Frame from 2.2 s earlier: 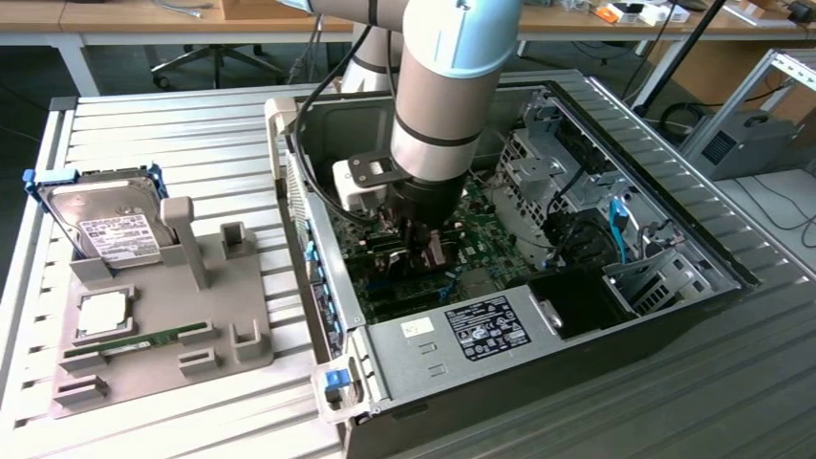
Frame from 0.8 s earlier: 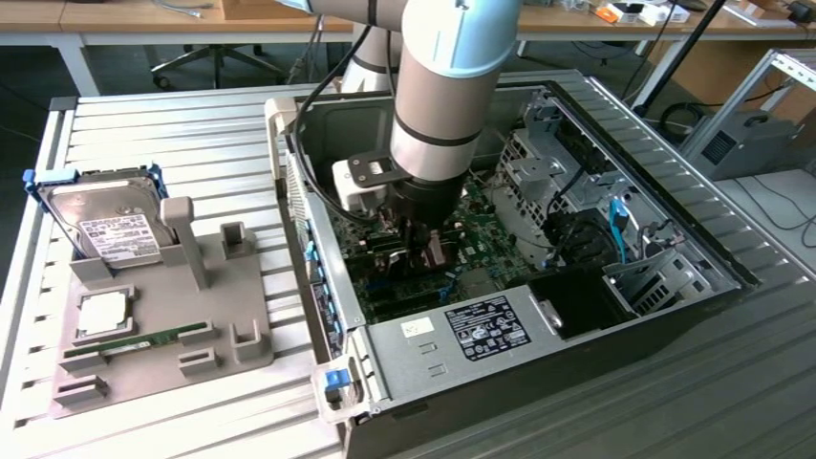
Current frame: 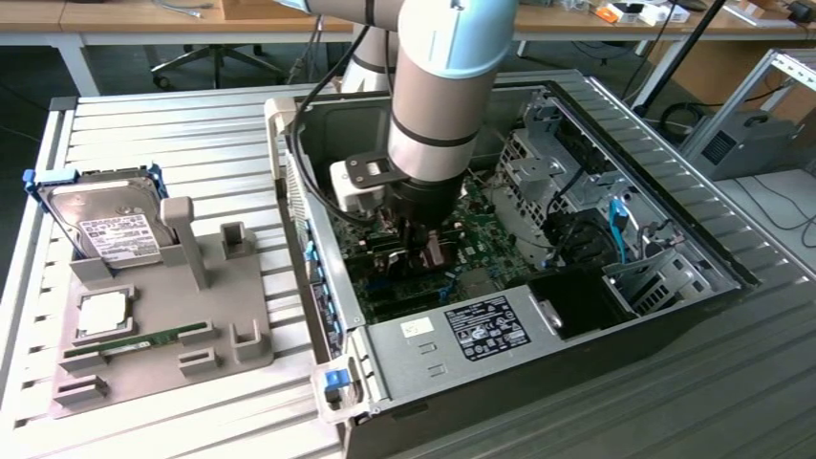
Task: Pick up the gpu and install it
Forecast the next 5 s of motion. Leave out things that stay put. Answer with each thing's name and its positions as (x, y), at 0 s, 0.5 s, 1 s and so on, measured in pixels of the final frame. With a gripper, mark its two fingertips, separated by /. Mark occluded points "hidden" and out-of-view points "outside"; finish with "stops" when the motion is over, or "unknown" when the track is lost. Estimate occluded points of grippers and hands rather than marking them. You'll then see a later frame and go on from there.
gripper: (404, 256)/(408, 268) (403, 256)/(408, 268) (403, 256)/(408, 268) (402, 252)/(410, 272) (403, 245)/(412, 267) (405, 235)/(414, 257) (408, 223)/(417, 245) (411, 213)/(420, 235) (412, 205)/(422, 227) stops

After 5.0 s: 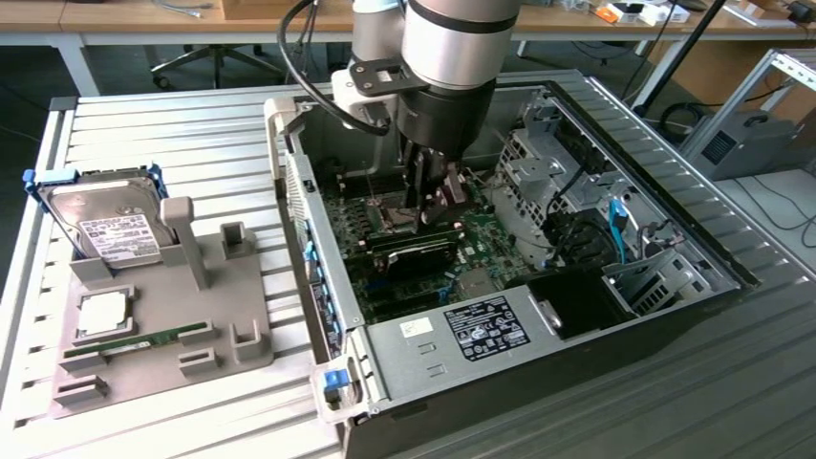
gripper: (413, 203)/(423, 225) (413, 203)/(423, 225) (415, 208)/(421, 221) (418, 214)/(418, 214) (417, 217)/(417, 217) (415, 224)/(415, 224) (414, 229)/(414, 230) (411, 229)/(411, 230) (405, 232)/(406, 232) (404, 237)/(404, 238) (404, 238)/(404, 238)

